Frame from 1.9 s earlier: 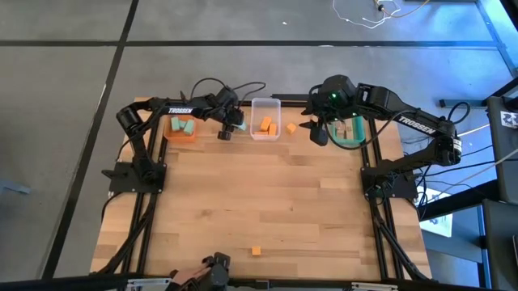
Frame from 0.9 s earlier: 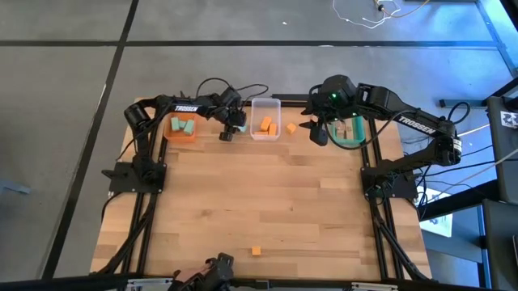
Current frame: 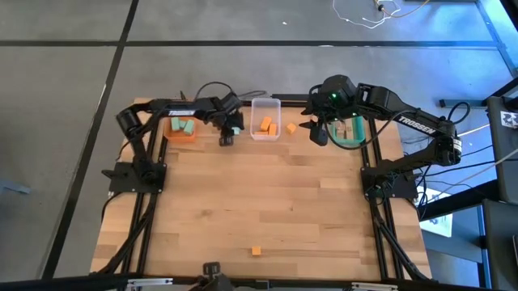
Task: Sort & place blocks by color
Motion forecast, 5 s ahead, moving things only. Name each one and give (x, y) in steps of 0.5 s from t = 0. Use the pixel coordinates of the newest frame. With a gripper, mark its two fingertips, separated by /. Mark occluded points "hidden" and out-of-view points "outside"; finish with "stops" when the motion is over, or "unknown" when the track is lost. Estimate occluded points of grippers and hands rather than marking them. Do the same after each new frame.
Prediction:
mint green block: (236, 129) hidden (180, 119) stops
robot's left gripper: (234, 129)/(235, 134) (200, 107)/(204, 111) (179, 116)/(184, 118) (177, 116)/(185, 120) (201, 119)/(207, 124) (211, 120)/(217, 126) stops
robot's right gripper: (299, 125)/(301, 114) (299, 126)/(301, 115) (300, 126)/(301, 115) (300, 126)/(301, 115) (296, 121)/(301, 113) (290, 122)/(297, 116) (295, 130)/(300, 124) (290, 130)/(296, 124) stops

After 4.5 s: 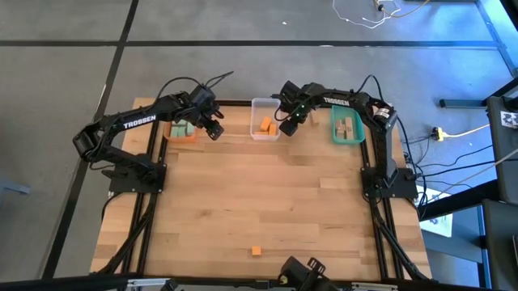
robot's left gripper: (214, 122)/(220, 128) (214, 122)/(220, 128) (214, 122)/(220, 128) (214, 122)/(220, 128) (214, 122)/(220, 128) (214, 122)/(220, 128) (214, 122)/(220, 128) (217, 126)/(221, 132) (218, 137)/(219, 145) (214, 135)/(214, 144) (210, 138)/(210, 147)
robot's right gripper: (288, 130)/(293, 125) (288, 129)/(292, 123) (288, 130)/(291, 123) (288, 134)/(291, 128) (287, 127)/(289, 122) (273, 123)/(275, 118) (272, 129)/(275, 121) (271, 151)/(270, 143) (268, 187)/(266, 176) (270, 219)/(267, 207) (259, 242)/(256, 228)

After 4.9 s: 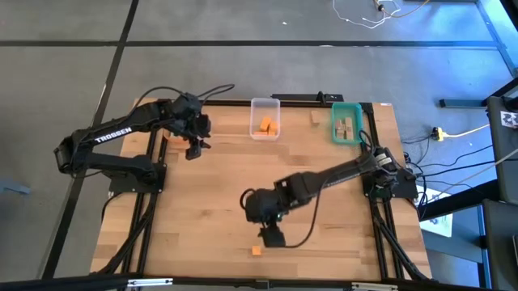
robot's left gripper: (211, 137)/(211, 146) (209, 149)/(207, 158) (206, 165)/(201, 173) (206, 165)/(201, 173) (205, 165)/(200, 173) (205, 165)/(200, 174) (205, 165)/(200, 174) (206, 163)/(201, 172) (212, 155)/(209, 164) (214, 149)/(213, 158) (214, 147)/(214, 156)
robot's right gripper: (260, 237)/(257, 223) (256, 256)/(255, 241) (255, 257)/(255, 243) (256, 257)/(255, 243) (255, 257)/(255, 244) (254, 255)/(255, 244) (251, 240)/(252, 233) (254, 186)/(255, 179) (264, 128)/(267, 123) (269, 114)/(271, 109) (265, 112)/(268, 106)

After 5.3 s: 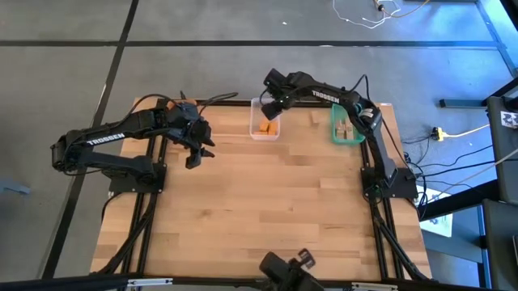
natural wood block: (315, 117) (315, 117) (315, 117) (315, 117) (315, 117) (314, 116) (313, 116) (328, 104) (347, 109) (347, 122) (346, 127)
robot's left gripper: (215, 146)/(214, 156) (220, 143)/(218, 153) (221, 132)/(221, 142) (221, 132)/(220, 142) (221, 132)/(220, 142) (221, 131)/(220, 141) (221, 131)/(220, 141) (221, 131)/(220, 140) (219, 126)/(219, 136) stops
robot's right gripper: (274, 110)/(279, 107) (300, 112)/(306, 110) (303, 110)/(308, 108) (301, 111)/(310, 108) (308, 117)/(319, 114) (308, 124)/(317, 121) (309, 119)/(314, 116) (321, 105)/(326, 101) (344, 111)/(350, 108) (344, 126)/(351, 124) (343, 127)/(351, 125)

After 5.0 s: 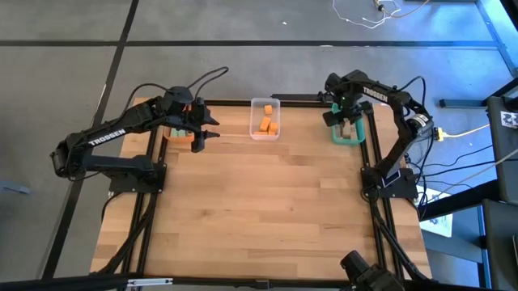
robot's left gripper: (219, 125)/(220, 134) (217, 119)/(218, 128) (216, 120)/(217, 129) (203, 115)/(206, 125) (166, 117)/(171, 126) (139, 124)/(144, 133) (146, 121)/(151, 129) (181, 118)/(185, 126) (194, 125)/(197, 133) (200, 131)/(202, 140) (201, 134)/(203, 142)
robot's right gripper: (343, 127)/(351, 125) (344, 122)/(347, 121) (341, 124)/(344, 123) (326, 106)/(328, 104) (333, 113)/(334, 109) (349, 120)/(349, 116) (352, 132)/(352, 128) (374, 153)/(373, 149) (366, 155)/(366, 151) (349, 159)/(348, 155) (335, 164)/(334, 160)

